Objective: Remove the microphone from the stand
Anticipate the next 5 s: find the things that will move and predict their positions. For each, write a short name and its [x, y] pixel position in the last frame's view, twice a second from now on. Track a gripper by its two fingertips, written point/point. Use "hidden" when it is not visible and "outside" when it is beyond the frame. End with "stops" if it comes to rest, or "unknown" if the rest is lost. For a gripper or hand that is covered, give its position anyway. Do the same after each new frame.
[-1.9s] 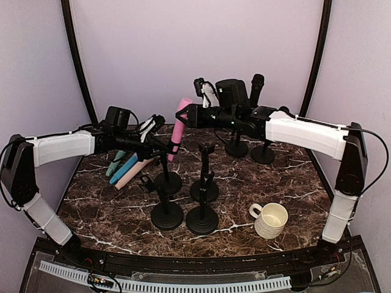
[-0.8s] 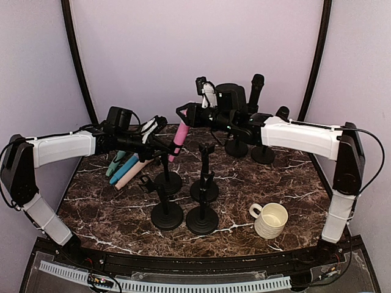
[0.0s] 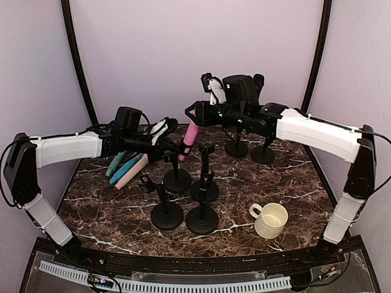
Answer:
pink microphone: [191, 131] [196, 131] [201, 128] [218, 94] [228, 89] [220, 97] [205, 108] [188, 117] [163, 114] [145, 137] [142, 176]
robot's left gripper: [176, 148]/[177, 152] [179, 147]/[180, 151] [183, 147]/[184, 151] [180, 148]/[181, 152] [174, 145]/[180, 157] [172, 104]/[180, 120] [189, 112]/[194, 124] [196, 122]/[198, 129] [186, 119]/[190, 125] [141, 148]/[147, 152] [140, 179]/[146, 184]
robot's right gripper: [188, 110]/[198, 110] [192, 108]/[202, 108] [197, 107]/[207, 107] [225, 60]/[235, 63] [234, 64]/[243, 67] [227, 69]/[234, 72] [192, 95]/[198, 93] [189, 93]/[196, 91] [196, 94]/[211, 90] [248, 88]/[266, 92] [254, 107]/[272, 113]

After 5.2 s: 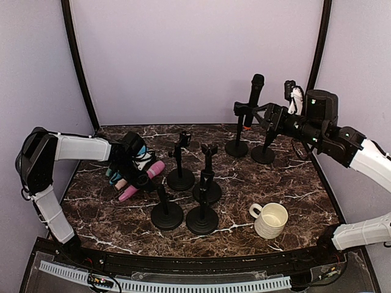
black microphone with orange ring: [253, 101] [253, 101] [253, 101] [253, 101] [253, 101] [252, 102] [252, 102] [238, 106] [217, 110] stops
tall black microphone stand: [239, 131] [239, 131] [239, 131] [239, 131] [239, 131] [239, 131] [238, 131] [224, 136] [203, 143] [204, 144] [206, 145]
robot's left gripper: [139, 181]/[145, 185] [135, 175]/[144, 182] [136, 165]/[147, 172] [130, 130]/[145, 138] [130, 126]/[144, 136] [132, 131]/[145, 141] [133, 130]/[145, 139] [146, 112]/[156, 120] [175, 109]/[187, 119] [180, 107]/[192, 116] [190, 114]/[202, 124]
robot's right gripper: [254, 111]/[271, 117] [255, 115]/[272, 121] [261, 115]/[278, 122] [278, 101]/[300, 110] [254, 76]/[276, 80] [246, 82]/[266, 84] [249, 84]/[260, 85] [236, 86]/[246, 88] [212, 90]/[223, 92] [213, 89]/[225, 89] [212, 93]/[224, 93]

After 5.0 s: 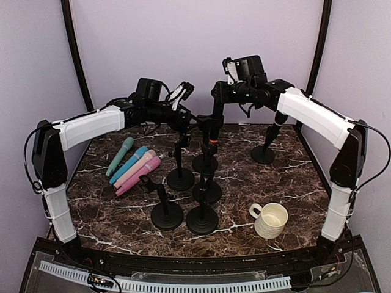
black microphone with orange ring: [217, 112] [216, 112] [216, 112] [225, 101] [232, 91] [212, 97] [199, 100] [196, 102] [161, 113] [138, 142] [144, 176]
robot's left gripper: [190, 113]/[201, 123] [196, 115]/[206, 126] [198, 119]/[207, 130] [199, 122]/[202, 127] [196, 115]/[205, 128] [189, 83]/[201, 97] [193, 99]/[205, 110] [199, 106]/[204, 112] [159, 109]/[166, 113] [132, 165]/[139, 169] [143, 178]/[149, 182]
robot's right gripper: [212, 93]/[224, 93] [209, 93]/[221, 93] [209, 94]/[221, 93] [211, 90]/[223, 90] [236, 65]/[249, 66] [224, 71]/[235, 72] [205, 73]/[213, 74] [201, 75]/[210, 75] [225, 71]/[244, 73] [263, 92]/[281, 98] [268, 91]/[286, 99]

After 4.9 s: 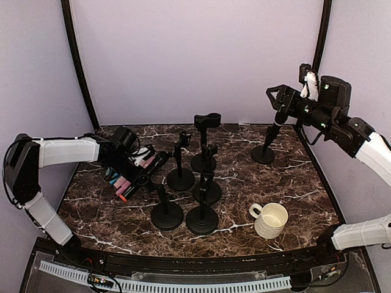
black microphone with white band: [275, 128] [275, 128] [275, 128] [275, 128] [275, 128] [275, 128] [265, 133] [260, 142] [262, 151] [261, 153] [260, 154]
short black microphone stand: [265, 148] [265, 148] [265, 148] [265, 148] [265, 148] [265, 148] [252, 160] [243, 170] [241, 175] stops
robot's left gripper: [142, 177]/[148, 182] [143, 179]/[150, 183] [139, 175]/[148, 183] [137, 160]/[151, 169] [132, 134]/[148, 143] [129, 137]/[145, 146] [134, 132]/[148, 142] [163, 120]/[172, 136] [168, 119]/[177, 135] [167, 117]/[178, 132] [166, 117]/[178, 131]
robot's right gripper: [268, 91]/[286, 98] [271, 93]/[289, 101] [271, 94]/[290, 101] [277, 98]/[300, 106] [272, 108]/[294, 111] [275, 111]/[287, 112] [270, 112]/[279, 111] [257, 123]/[263, 119] [263, 121]/[282, 120] [260, 133]/[280, 138] [260, 138]/[270, 141]

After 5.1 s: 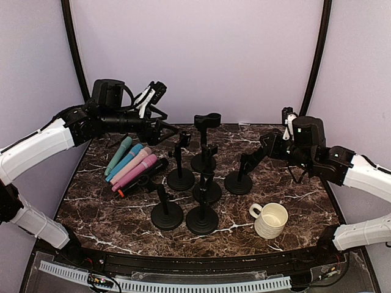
black microphone with white band: [260, 154] [255, 143] [252, 129] [251, 129] [251, 128] [252, 129] [252, 131] [252, 131] [252, 131] [252, 129] [253, 125]
short black microphone stand: [240, 175] [237, 170] [229, 161] [228, 163] [227, 164] [228, 166] [229, 168] [230, 168] [227, 169] [229, 168] [231, 165]
robot's left gripper: [167, 117]/[178, 131] [197, 110]/[205, 126] [221, 135]/[229, 153] [224, 138]/[230, 154] [230, 138]/[234, 148] [233, 143]/[235, 148] [235, 148]/[237, 152] [235, 146]/[237, 150] stops
robot's right gripper: [261, 138]/[271, 140] [252, 132]/[261, 130] [252, 116]/[258, 113] [250, 112]/[256, 109] [249, 113]/[255, 110] [250, 113]/[256, 110] [258, 109]/[271, 108] [250, 120]/[264, 121] [249, 120]/[257, 122] [248, 116]/[255, 117] [250, 117]/[255, 115]

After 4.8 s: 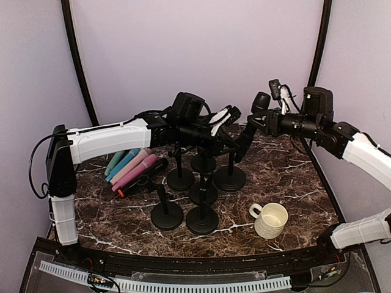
black microphone with white band: [252, 126] [255, 123] [261, 122] [266, 120] [283, 101] [290, 98] [290, 101] [290, 105] [290, 106] [288, 110] [287, 112]
short black microphone stand: [231, 165] [232, 164] [233, 164] [234, 166] [233, 169] [236, 160] [234, 155] [230, 152] [232, 150] [226, 154] [225, 156]
robot's left gripper: [235, 144]/[237, 149] [237, 142]/[240, 146] [240, 142]/[243, 146] [241, 143]/[243, 148] [239, 150]/[241, 155] [241, 145]/[243, 149] [237, 129]/[240, 133] [234, 133]/[236, 137] [234, 131]/[237, 135] [230, 134]/[232, 138] [228, 141]/[230, 144]
robot's right gripper: [249, 118]/[254, 117] [254, 113]/[260, 113] [261, 110]/[268, 112] [265, 109]/[272, 112] [283, 87]/[290, 91] [290, 86]/[297, 90] [290, 89]/[298, 93] [288, 94]/[296, 97] [289, 95]/[297, 99] [287, 99]/[294, 103] [286, 101]/[294, 105]

